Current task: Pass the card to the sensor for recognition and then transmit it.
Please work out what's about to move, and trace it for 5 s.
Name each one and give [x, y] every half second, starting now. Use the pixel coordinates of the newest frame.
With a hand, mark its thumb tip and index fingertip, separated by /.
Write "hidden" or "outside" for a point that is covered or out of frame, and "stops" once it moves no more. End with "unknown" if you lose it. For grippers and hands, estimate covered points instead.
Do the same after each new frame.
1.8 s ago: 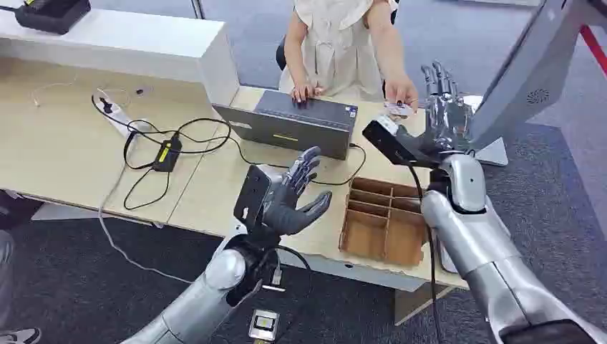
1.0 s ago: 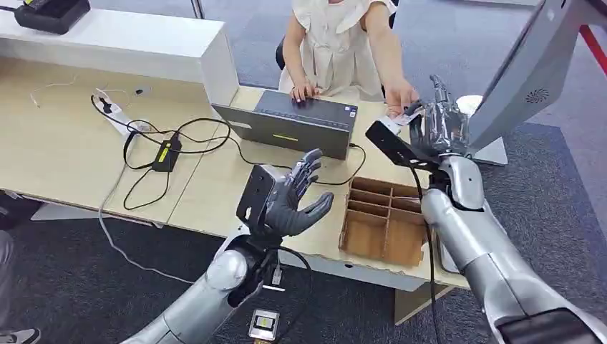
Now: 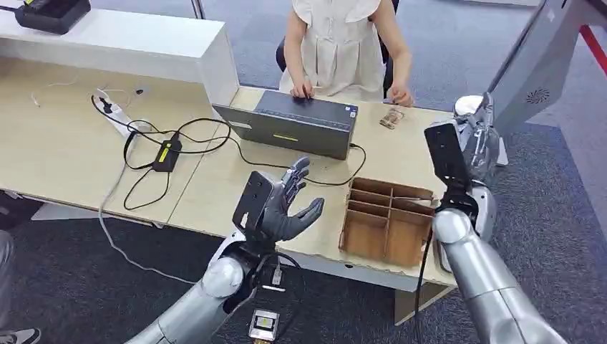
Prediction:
white card: [460, 124] [485, 166] [479, 191] [469, 203] [472, 211] [475, 222] [462, 230] [455, 234] [454, 235] [465, 234] [475, 220]
left robot hand: [321, 201]/[306, 159] [313, 205]/[300, 164] stops
right robot hand: [459, 133]/[461, 122] [495, 174]/[504, 163] [484, 199]/[491, 189] [474, 213]/[480, 205] [478, 225]/[485, 219] [481, 236]/[488, 229] [464, 241]/[471, 234] [451, 245]/[457, 237] [450, 246]/[455, 239] [463, 239]/[469, 231] [475, 226]/[481, 218]
human hand on the right: [391, 100]/[396, 105] [384, 111]/[393, 117] [383, 113]/[393, 120] [382, 113]/[393, 120] stops

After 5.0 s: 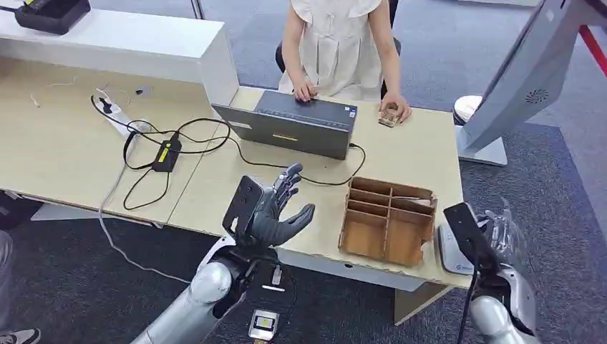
white card: [475, 220] [487, 148] hidden hidden hidden hidden [387, 114] stops
left robot hand: [312, 206]/[300, 165] [326, 209]/[317, 165] [332, 210]/[323, 165] [335, 210]/[326, 166] [337, 210]/[328, 167] [332, 211]/[322, 168] [322, 207]/[310, 166] [313, 203]/[301, 161] [315, 203]/[303, 161] [322, 196]/[310, 151] [328, 187]/[316, 141]
right robot hand: [475, 226]/[481, 218] [487, 157]/[491, 142] [458, 134]/[462, 119] [418, 121]/[423, 108] [385, 111]/[394, 93] [376, 111]/[407, 65] [376, 115]/[418, 62] [385, 163]/[420, 112] [393, 197]/[423, 147] [390, 201]/[420, 151] [385, 201]/[412, 153]
human hand on the right: [381, 108]/[397, 119] [415, 101]/[427, 106] [409, 101]/[420, 104] [392, 102]/[403, 106] [380, 102]/[391, 105] [389, 96]/[400, 100] [385, 102]/[398, 110] [379, 109]/[396, 118] stops

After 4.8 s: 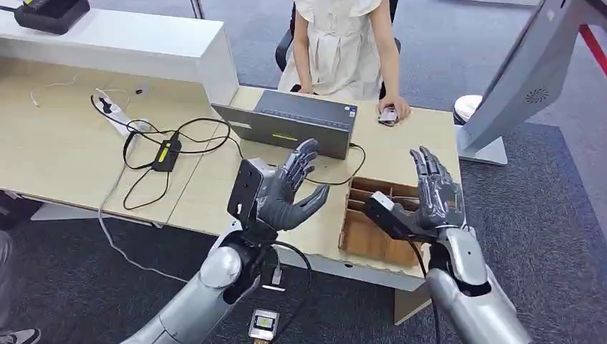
yellow card: hidden hidden hidden hidden hidden hidden [414, 190] [429, 167] [445, 144] hidden hidden
left robot hand: [326, 187]/[315, 141] [329, 187]/[318, 141] [332, 188]/[321, 141] [332, 189]/[321, 144] [333, 191]/[322, 145] [333, 193]/[322, 147] [336, 195]/[325, 149] [340, 198]/[331, 152] [345, 202]/[338, 154] [353, 206]/[347, 158] [359, 209]/[354, 161]
right robot hand: [385, 201]/[413, 151] [386, 202]/[410, 156] [387, 204]/[409, 160] [391, 204]/[412, 163] [395, 205]/[412, 170] [403, 204]/[407, 185] [412, 193]/[412, 182] [425, 170]/[422, 159] [438, 147]/[433, 135] [425, 122]/[422, 110] [407, 109]/[407, 98]
human hand on the right: [380, 109]/[397, 118] [381, 109]/[397, 118] [382, 108]/[398, 118] [383, 106]/[399, 117] [383, 106]/[399, 117] [383, 106]/[399, 117] [388, 103]/[403, 114] [400, 93]/[411, 106] [411, 84]/[420, 98] [405, 87]/[415, 98] [391, 97]/[405, 101]

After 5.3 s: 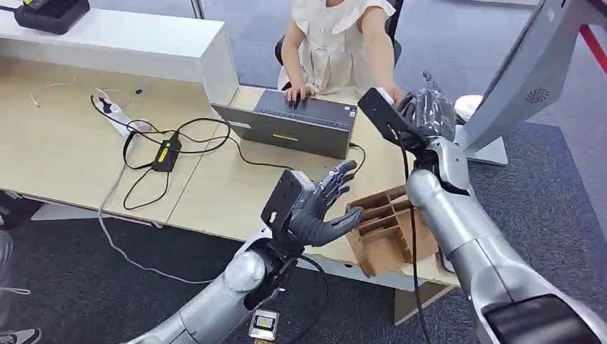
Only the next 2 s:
left robot hand: [360, 210]/[355, 163] [357, 210]/[350, 163] [336, 206]/[325, 162] [315, 202]/[301, 160] [298, 199]/[281, 159]
right robot hand: [400, 111]/[401, 101] [394, 118]/[403, 90] [397, 130]/[420, 101] [400, 142]/[436, 111] [402, 152]/[450, 120]
human hand on the right: [385, 103]/[398, 105] [390, 109]/[403, 111] [388, 108]/[402, 114] [386, 107]/[400, 116] [385, 105]/[399, 118]

